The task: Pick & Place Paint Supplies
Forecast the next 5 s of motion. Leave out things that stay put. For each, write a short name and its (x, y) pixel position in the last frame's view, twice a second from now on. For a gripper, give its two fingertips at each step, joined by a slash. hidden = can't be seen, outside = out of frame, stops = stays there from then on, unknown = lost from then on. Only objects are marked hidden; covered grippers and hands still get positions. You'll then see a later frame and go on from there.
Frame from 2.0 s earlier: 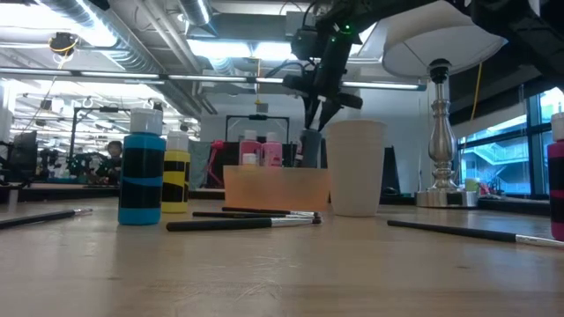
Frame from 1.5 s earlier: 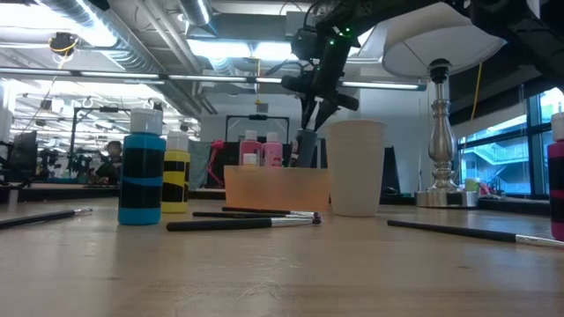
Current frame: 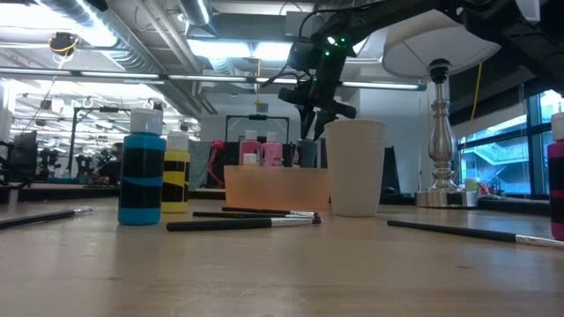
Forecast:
dark gray paint bottle: (307, 165) (302, 167) (296, 169) (292, 169) stops
robot's left gripper: (105, 11)/(99, 5) (104, 11)/(98, 5) (100, 11)/(93, 4) (95, 12)/(86, 4) (84, 7)/outside outside outside outside outside outside outside
robot's right gripper: (304, 137)/(312, 138) (302, 140)/(311, 142) (292, 140)/(302, 143) (285, 131)/(301, 136) (274, 94)/(290, 102) outside/(248, 8) outside outside outside outside outside

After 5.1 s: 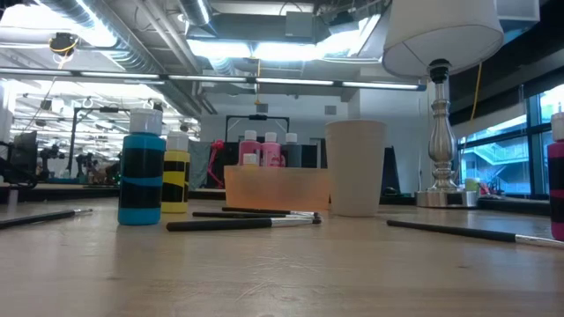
robot's right gripper: outside outside outside outside outside (457, 115)/(478, 118) outside/(308, 12) outside (326, 60)/(316, 77) (325, 116)/(310, 123) (377, 149)/(352, 156)

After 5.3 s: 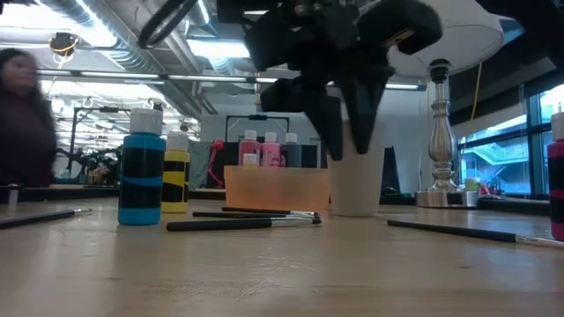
thick black paintbrush: (244, 224) (244, 224) (244, 224) (244, 224) (247, 224) (248, 224) (248, 224) (248, 224) (249, 225) (260, 225) (297, 214)
robot's right gripper: (358, 153)/(336, 159) (313, 158)/(294, 160) (331, 189)/(310, 189) (323, 195)/(303, 194) (337, 220)/(315, 218) (327, 221)/(306, 218) (335, 239)/(315, 235) (335, 239)/(320, 236) (335, 237)/(328, 236) (335, 237)/(335, 237) (372, 212)/(372, 212)

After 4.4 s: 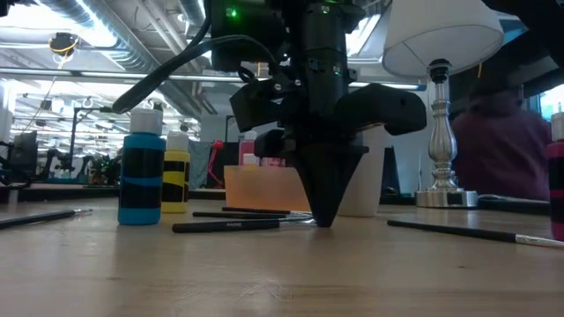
thick black paintbrush: (251, 225) (295, 225) (302, 170) (298, 19) hidden hidden hidden hidden hidden hidden hidden
robot's right gripper: (335, 237)/(335, 237) (364, 221)/(364, 221) (372, 162)/(372, 162) (365, 42)/(365, 42) outside outside outside outside outside outside (431, 17)/(431, 17)

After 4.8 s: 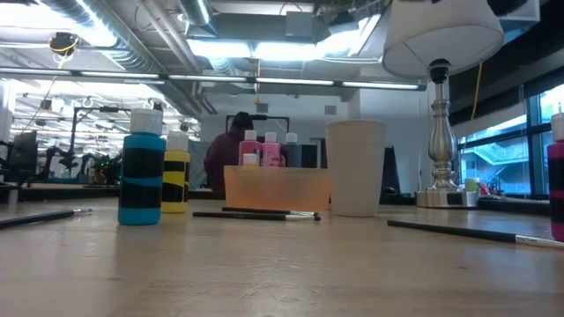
thick black paintbrush: hidden hidden (382, 67) (377, 88) (372, 108) (370, 118) (369, 120) (369, 123) (369, 123) hidden hidden
robot's right gripper: (434, 1)/(434, 1) (420, 31)/(420, 31) (396, 61)/(396, 61) (386, 86)/(386, 86) (384, 93)/(384, 93) (379, 102)/(379, 102) (380, 102)/(380, 102) (381, 105)/(381, 105) (383, 109)/(381, 108) (387, 114)/(375, 107) (389, 100)/(372, 86)

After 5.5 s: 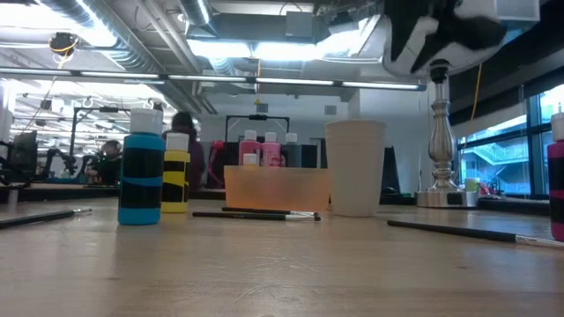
robot's left gripper: outside outside outside outside outside outside outside outside outside (211, 10)/outside (200, 38)/(210, 21)
robot's right gripper: (411, 70)/(393, 58) outside outside outside outside outside outside outside outside outside outside

